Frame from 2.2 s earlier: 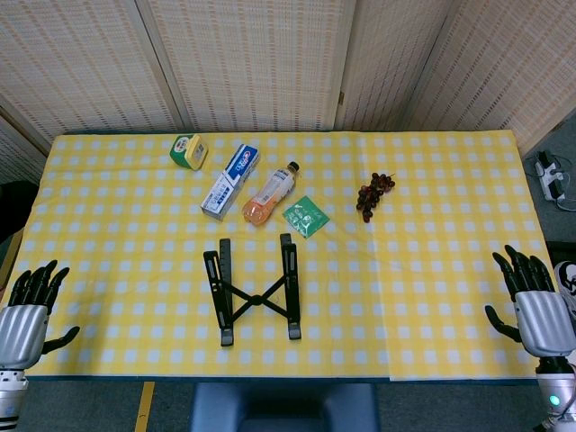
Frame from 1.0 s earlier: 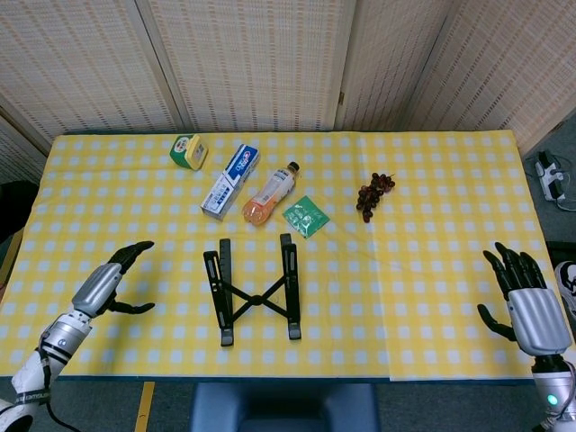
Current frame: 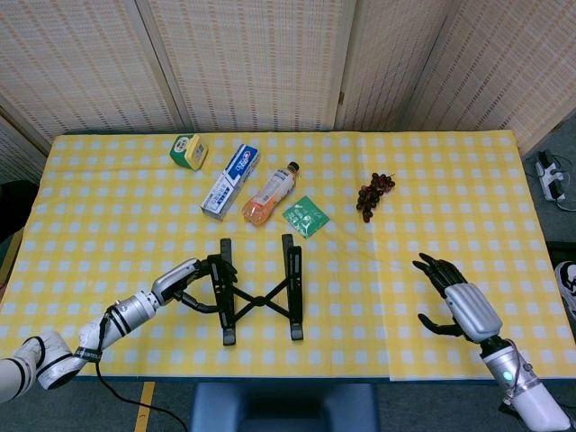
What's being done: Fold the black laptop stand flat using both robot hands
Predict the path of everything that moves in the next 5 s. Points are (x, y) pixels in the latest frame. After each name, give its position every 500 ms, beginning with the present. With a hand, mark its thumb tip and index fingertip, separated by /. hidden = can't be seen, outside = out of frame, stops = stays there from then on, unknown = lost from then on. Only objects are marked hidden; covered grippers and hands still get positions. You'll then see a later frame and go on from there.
black laptop stand: (259, 293) (259, 297) (256, 300) (254, 301) (252, 304) (254, 306) (255, 307) stops
left robot hand: (219, 309)/(235, 280) (217, 320)/(230, 296) (208, 338)/(222, 312) (204, 347)/(219, 320) (204, 342)/(218, 318) (206, 338)/(219, 315) (208, 336)/(219, 313) (209, 335)/(221, 312) (209, 335)/(220, 312) (203, 339)/(218, 310) (203, 342)/(217, 313)
right robot hand: (419, 315)/(413, 262) (365, 320)/(355, 266) (321, 318)/(308, 274) (296, 324)/(279, 295) (293, 342)/(274, 319) (297, 349)/(276, 330) (300, 352)/(281, 334) (302, 356)/(282, 339) (304, 359)/(282, 340) (306, 354)/(283, 323) (308, 342)/(287, 305)

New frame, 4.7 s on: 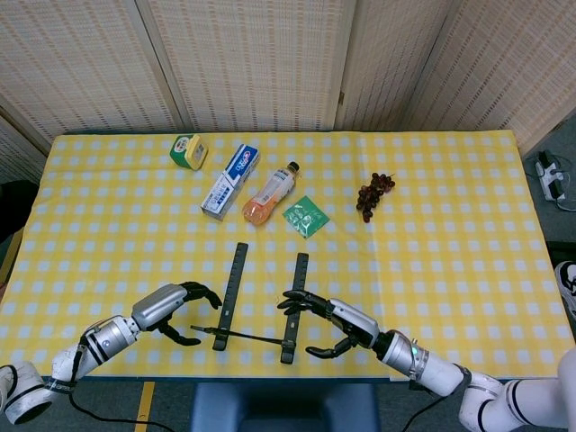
left robot hand: (200, 342)/(217, 308) (206, 342)/(216, 316) (214, 338)/(221, 327) (216, 338)/(220, 328) (214, 337)/(214, 328) (214, 337)/(215, 329) (215, 337)/(221, 324) (210, 337)/(223, 314) (200, 330)/(215, 299) (194, 323)/(211, 288) (193, 311)/(210, 278)
right robot hand: (306, 349)/(284, 312) (310, 338)/(290, 301) (312, 332)/(292, 295) (314, 330)/(295, 294) (314, 330)/(295, 294) (315, 332)/(296, 296) (314, 339)/(295, 301) (302, 349)/(286, 307) (292, 342)/(271, 296) (292, 307)/(283, 261) (302, 279)/(306, 229)

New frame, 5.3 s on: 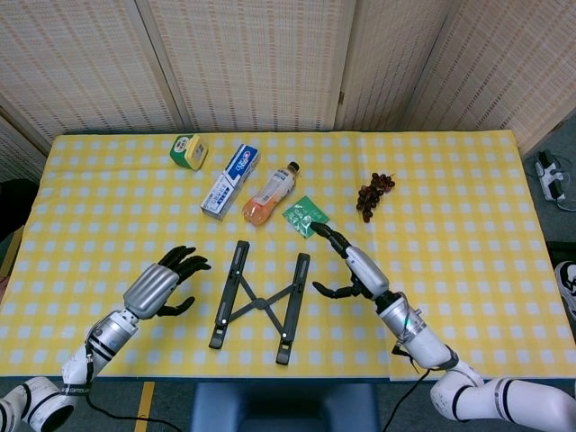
left robot hand: (193, 298)/(211, 267) (209, 280)/(235, 239) (216, 274)/(242, 230) (222, 276)/(247, 232) (222, 276)/(246, 232) (225, 278)/(246, 235) (231, 283)/(251, 240) (243, 291)/(261, 247) (234, 285)/(253, 236) (219, 278)/(234, 225) (212, 275)/(224, 222)
right robot hand: (313, 283)/(312, 227) (321, 318)/(304, 285) (309, 327)/(294, 309) (305, 328)/(291, 311) (305, 325)/(288, 309) (301, 325)/(281, 305) (296, 322)/(275, 302) (286, 320)/(265, 301) (283, 326)/(253, 301) (279, 329)/(237, 305) (276, 326)/(235, 306)

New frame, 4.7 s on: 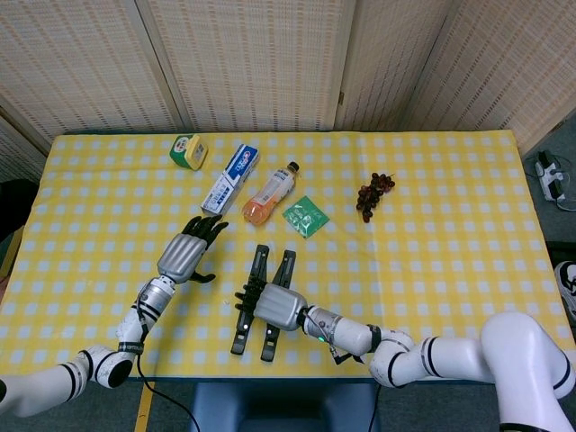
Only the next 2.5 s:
left robot hand: (215, 276)/(228, 223) (210, 274)/(221, 220) (211, 274)/(221, 220) (209, 273)/(220, 219) (173, 262)/(178, 208) (99, 277)/(86, 220)
right robot hand: (276, 327)/(236, 306) (276, 326)/(234, 306) (276, 326)/(236, 305) (278, 325)/(241, 306) (314, 298)/(279, 258) (415, 291)/(407, 234)

